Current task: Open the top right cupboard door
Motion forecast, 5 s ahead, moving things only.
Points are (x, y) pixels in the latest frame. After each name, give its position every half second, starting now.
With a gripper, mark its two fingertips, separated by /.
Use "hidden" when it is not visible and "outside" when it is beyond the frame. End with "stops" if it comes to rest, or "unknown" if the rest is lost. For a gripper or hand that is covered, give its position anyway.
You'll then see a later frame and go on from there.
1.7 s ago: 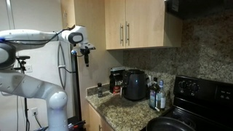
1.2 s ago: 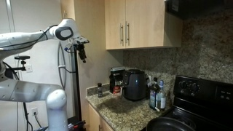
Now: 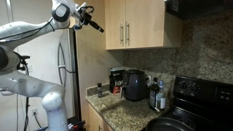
black two-finger gripper: (103, 32)/(102, 31) (108, 27)/(108, 26) (115, 27)/(119, 25) (115, 28)/(119, 26) (118, 34)/(122, 31) (122, 34)/(126, 32) (124, 33)/(128, 31) (126, 32)/(128, 30) (127, 30)/(128, 29) (124, 29)/(125, 28) (120, 28)/(121, 27)

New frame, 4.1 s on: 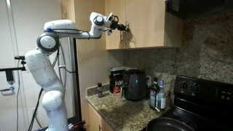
wooden cupboard door with metal handle: (145, 23) (142, 23) (140, 23) (139, 23) (138, 23) (137, 23) stops
black two-finger gripper: (127, 30)/(129, 29) (123, 29)/(124, 28) (119, 27)/(120, 27) (117, 26)/(118, 26) (115, 25)/(116, 25) (114, 24)/(115, 24) (113, 24)/(114, 24) (108, 21)/(109, 20) (101, 28)/(100, 27) (100, 40)/(102, 39) (105, 34)/(105, 32)

